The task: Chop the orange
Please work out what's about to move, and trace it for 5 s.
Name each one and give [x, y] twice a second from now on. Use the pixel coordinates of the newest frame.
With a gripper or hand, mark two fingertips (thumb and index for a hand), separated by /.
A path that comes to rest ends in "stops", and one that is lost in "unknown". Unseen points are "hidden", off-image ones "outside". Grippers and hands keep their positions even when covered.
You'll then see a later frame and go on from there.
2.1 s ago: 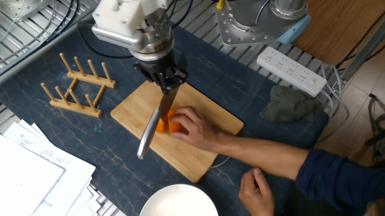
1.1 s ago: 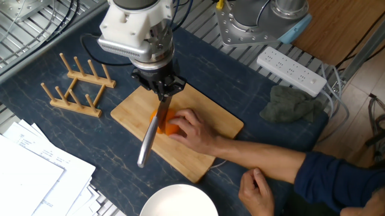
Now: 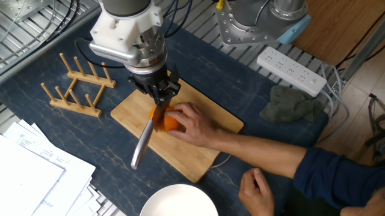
steel kitchen knife: [155, 116] [155, 119] [155, 122] [154, 125] [153, 128] [152, 131] [151, 133] [150, 137] [150, 133] [150, 127] [140, 112]
orange half: [157, 117] [158, 117] [158, 117] [158, 116] [158, 116] [158, 116] [158, 115] [157, 113] [157, 110] [157, 107] [167, 111]
orange half: [171, 120] [172, 120] [173, 121] [174, 121] [175, 121] [176, 121] [177, 121] [177, 121] [178, 119] [179, 116] [192, 118]
human hand on the right: [168, 132]/[167, 113] [168, 133]/[167, 114] [170, 132]/[168, 113] [171, 131]/[169, 112] [172, 131]/[171, 112] [174, 131]/[173, 112] [176, 130]/[174, 110] [177, 129]/[176, 110] [180, 128]/[181, 108] [182, 126]/[186, 105] [194, 129]/[193, 105]
gripper: [161, 101]/[161, 101] [162, 104]/[161, 104] [161, 107]/[161, 107] [161, 110]/[160, 110] [160, 113]/[159, 113] [159, 117]/[158, 117] [158, 120]/[158, 120] [158, 124]/[157, 123] [156, 126]/[156, 126] [156, 117]/[156, 117] [151, 95]/[150, 95]

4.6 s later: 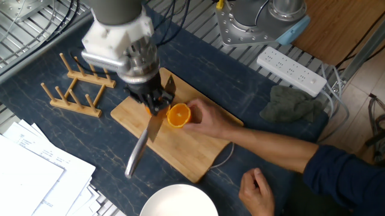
steel kitchen knife: [150, 126] [137, 108] [122, 98] [100, 91] [89, 91] [85, 93] [82, 94] [83, 95] [88, 98] [89, 100] [90, 103]
orange half: [158, 106] [170, 112] [178, 117] [179, 120] [173, 119] [171, 118] stops
orange half: [179, 115] [195, 119] [205, 121] [213, 121] [213, 123] [210, 129] [207, 133] stops
human hand on the left: [257, 169]/[252, 170] [257, 169]/[252, 169] [233, 152]/[222, 145] [194, 126]/[173, 108] [202, 133]/[182, 117] [234, 156]/[219, 145] [259, 174]/[248, 169] [247, 195]/[240, 192] [248, 196]/[242, 193] stops
human hand on the right: [183, 126]/[187, 104] [197, 130]/[195, 105] [207, 132]/[202, 106] [214, 133]/[208, 105] [213, 136]/[207, 107] [214, 142]/[205, 112] [215, 146]/[203, 117] [244, 120]/[239, 116] [277, 132]/[271, 133] stops
gripper: [157, 111]/[156, 111] [147, 90]/[146, 90] [127, 76]/[127, 75] [108, 70]/[108, 69] [95, 68]/[95, 68] [89, 71]/[89, 70] [90, 76]/[89, 75] [90, 78]/[89, 77] [95, 79]/[95, 78] [97, 82]/[96, 82] [105, 85]/[90, 82]

